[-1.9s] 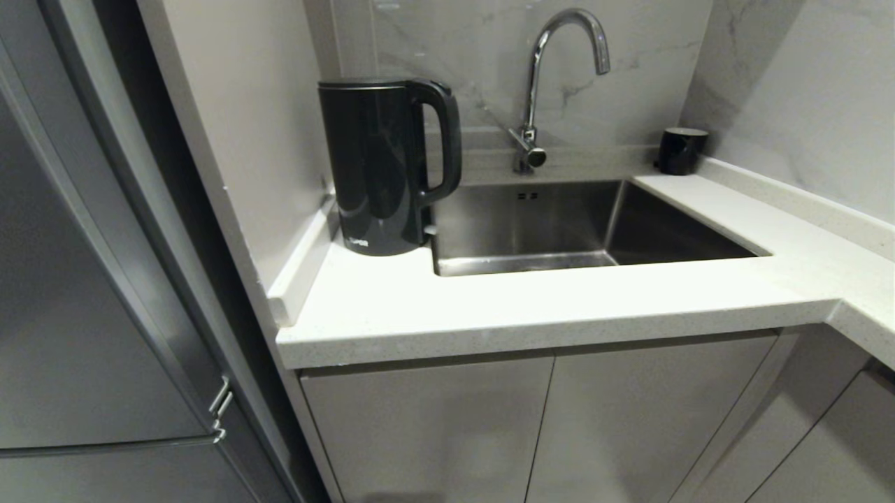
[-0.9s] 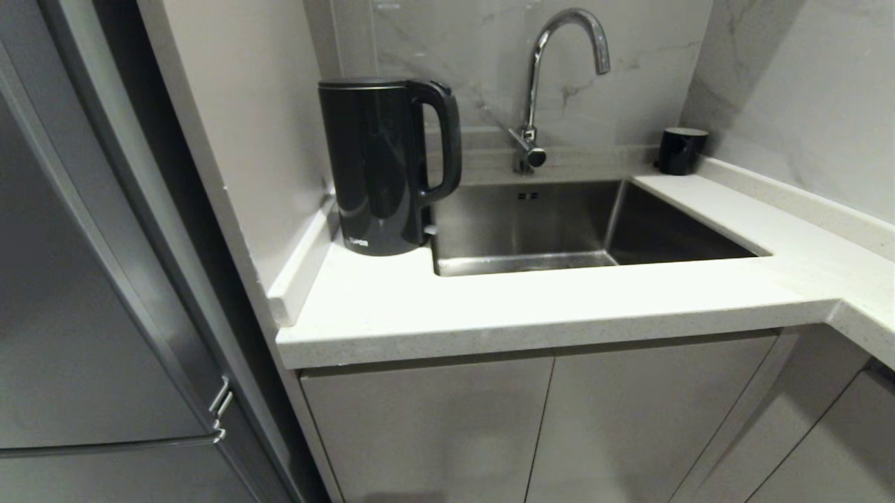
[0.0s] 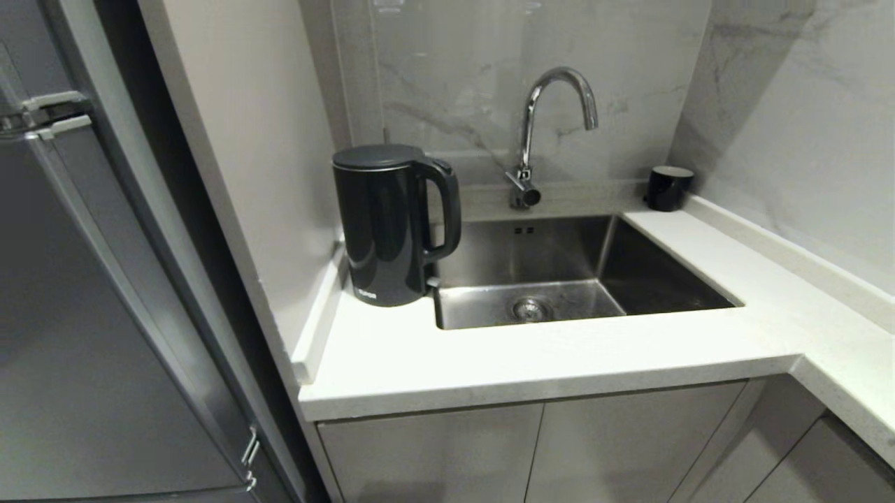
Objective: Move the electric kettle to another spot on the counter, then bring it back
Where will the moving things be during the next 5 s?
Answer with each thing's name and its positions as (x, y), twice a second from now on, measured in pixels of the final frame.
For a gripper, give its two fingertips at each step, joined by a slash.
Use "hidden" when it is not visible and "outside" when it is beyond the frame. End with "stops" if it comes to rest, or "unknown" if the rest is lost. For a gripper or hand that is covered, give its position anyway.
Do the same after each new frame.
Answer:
black electric kettle: (392, 225) (394, 260) (397, 288) (399, 310) (401, 321) (401, 324) (375, 330) (259, 360) (106, 425) (39, 459) (36, 461)

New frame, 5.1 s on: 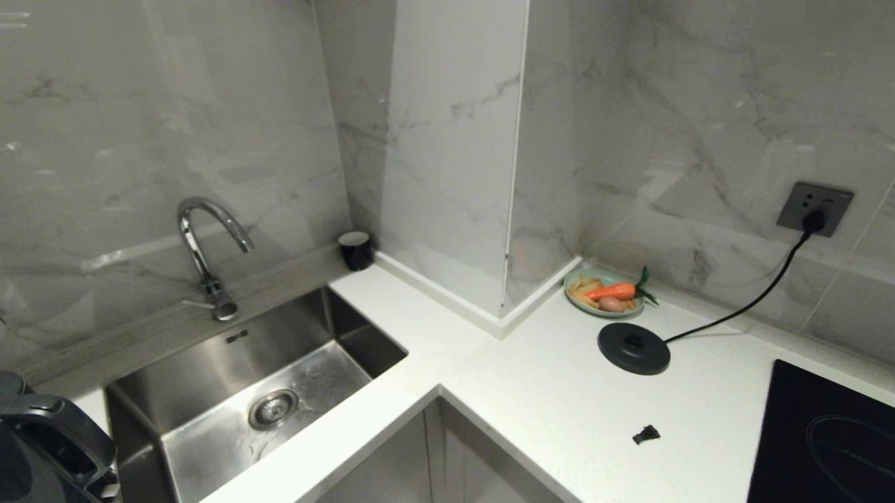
robot's left gripper: outside (9, 479)/(13, 479) (76, 472)/(80, 471) (102, 461)/(105, 461) (59, 473)/(113, 458) (57, 447)/(135, 424) (62, 441)/(146, 416) (73, 430)/(155, 404) (77, 418)/(157, 392) (71, 407)/(152, 379) (78, 419)/(158, 391)

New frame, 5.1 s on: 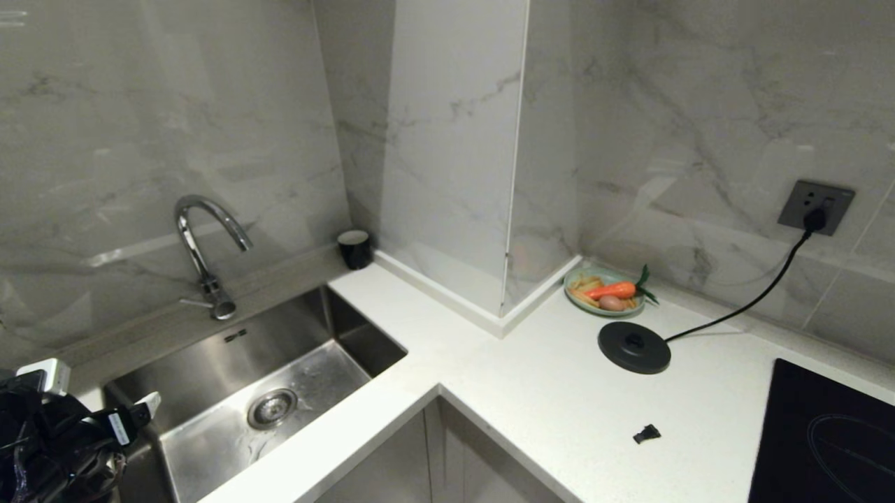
black electric kettle: (36, 461) (36, 461) (36, 461) (36, 461) (36, 461) (36, 461) (40, 454) (55, 431) (83, 400) (111, 377) (143, 372)
robot's left gripper: (79, 419)/(159, 391) (79, 417)/(158, 388) (77, 413)/(157, 385) (75, 411)/(155, 383) (73, 408)/(153, 380) (95, 400)/(129, 388) (102, 397)/(119, 391) (96, 357)/(116, 351) (139, 322)/(159, 319) (200, 300)/(220, 298) (236, 299)/(255, 298)

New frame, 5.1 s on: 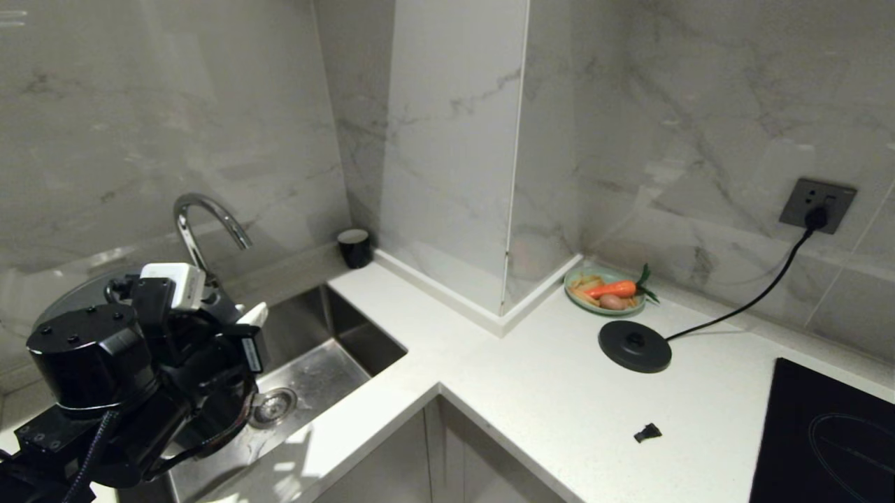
black electric kettle: (151, 370) (148, 374) (159, 372) (163, 372) (168, 381) (173, 387) (195, 370) (181, 391) (220, 370) (261, 349) (269, 338)
robot's left gripper: (240, 299)/(259, 298) (245, 301)/(264, 300) (249, 300)/(268, 300) (249, 302)/(269, 301) (248, 307)/(269, 306) (251, 311)/(271, 310) (253, 310)/(273, 310) (258, 308)/(279, 307) (281, 290)/(300, 290) (306, 279)/(324, 277) (320, 268)/(336, 267)

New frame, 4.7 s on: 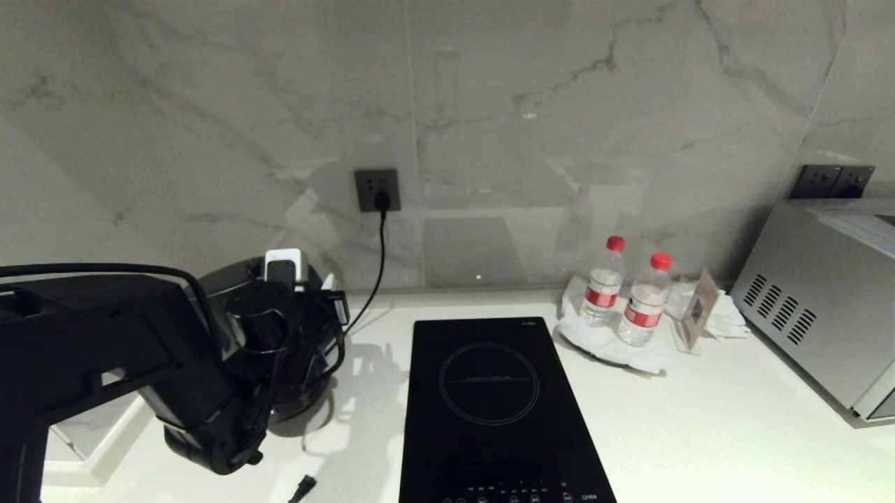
robot's left gripper: (310, 272)/(327, 270) (319, 274)/(335, 272) (315, 288)/(329, 287) (316, 310)/(329, 309) (320, 306)/(333, 306) (323, 285)/(337, 284) (319, 294)/(332, 293) (321, 304)/(334, 303) (324, 306)/(337, 306) (314, 304)/(346, 303) (304, 314)/(354, 314)

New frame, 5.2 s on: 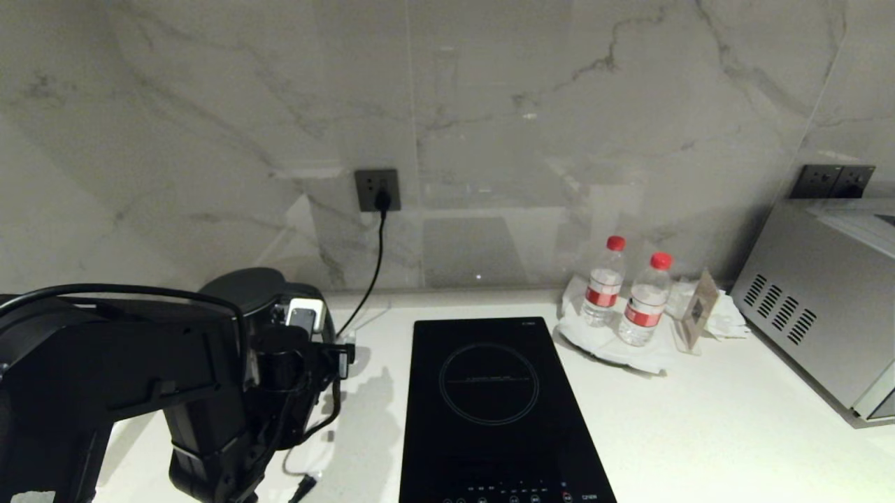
black electric kettle: (262, 345) (262, 345) (262, 345) (262, 345) (262, 345) (262, 345) (262, 345) (255, 341) (236, 329) (219, 320) (203, 314)
robot's left gripper: (298, 325)/(353, 326) (282, 351)/(345, 354) (272, 355)/(308, 356) (225, 331)/(228, 331) (17, 314)/(21, 314) outside outside stops

